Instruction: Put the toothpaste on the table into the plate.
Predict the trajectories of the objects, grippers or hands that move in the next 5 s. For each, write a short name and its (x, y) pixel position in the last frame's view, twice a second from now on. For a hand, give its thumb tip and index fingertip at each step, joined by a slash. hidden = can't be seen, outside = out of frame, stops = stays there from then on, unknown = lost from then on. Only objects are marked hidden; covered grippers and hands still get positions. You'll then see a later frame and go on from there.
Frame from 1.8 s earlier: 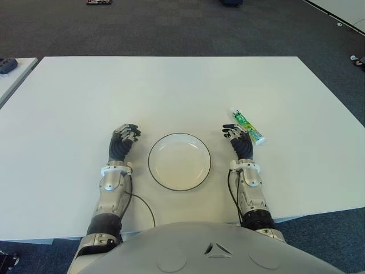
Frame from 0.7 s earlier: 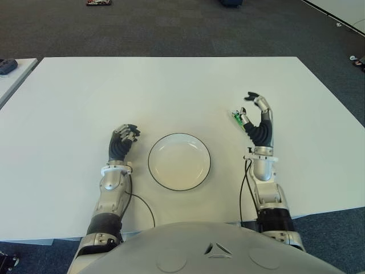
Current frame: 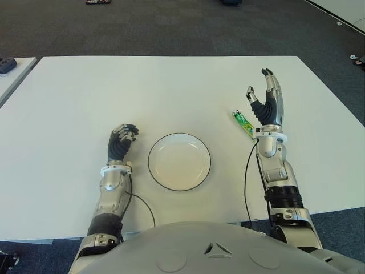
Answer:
left robot hand: (131, 134)/(136, 126) (129, 134)/(135, 127) (129, 135)/(135, 127) (129, 135)/(135, 127) (129, 135)/(135, 127) (129, 135)/(135, 128) (129, 135)/(135, 128) (129, 136)/(135, 128) (128, 137)/(134, 129) (127, 138)/(132, 130) (125, 139)/(131, 131)
right robot hand: (250, 87)/(263, 70) (242, 84)/(250, 71) (236, 87)/(242, 77) (228, 96)/(236, 87) (226, 102)/(234, 93) (228, 108)/(236, 100) (229, 115)/(237, 108) (231, 117)/(241, 112) (232, 119)/(246, 115) (234, 122)/(248, 117) (237, 127)/(248, 118)

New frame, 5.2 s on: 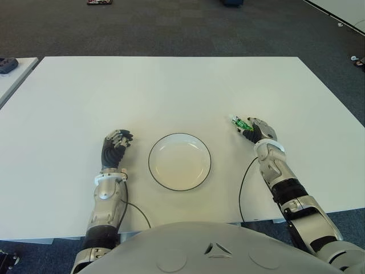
green toothpaste tube: (250, 130) (249, 130) (247, 130) (246, 131) (248, 130) (254, 130) (258, 129) (260, 128) (258, 129) (255, 130) (247, 125)
right robot hand: (238, 129)/(248, 119) (236, 130)/(245, 119) (233, 130)/(242, 118) (231, 126)/(239, 114) (231, 123)/(240, 113) (236, 122)/(244, 112) (240, 119)/(247, 109) (243, 118)/(249, 107) (243, 118)/(248, 108) (241, 118)/(246, 108) (234, 115)/(237, 103)

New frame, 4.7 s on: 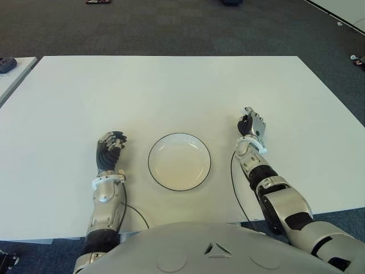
green toothpaste tube: (253, 130) (242, 122) (231, 114) (215, 121) (201, 138) (194, 148) (193, 151) (193, 153) (190, 157) stops
right robot hand: (241, 118)/(246, 108) (229, 112)/(231, 99) (218, 106)/(216, 90) (201, 116)/(193, 100) (186, 136)/(173, 124) (178, 149)/(164, 139) (177, 154)/(163, 145) (177, 157)/(164, 148) (177, 167)/(163, 140) (176, 166)/(161, 132) (170, 166)/(159, 127)

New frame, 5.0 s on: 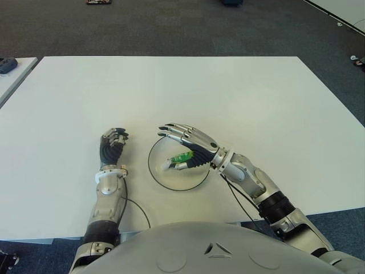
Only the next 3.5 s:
right robot hand: (170, 166)/(159, 127) (184, 139)/(180, 106) (214, 115)/(213, 99) (235, 114)/(231, 105) (242, 120)/(236, 113) (237, 124)/(230, 118) (229, 128)/(221, 124) (226, 128)/(218, 124)

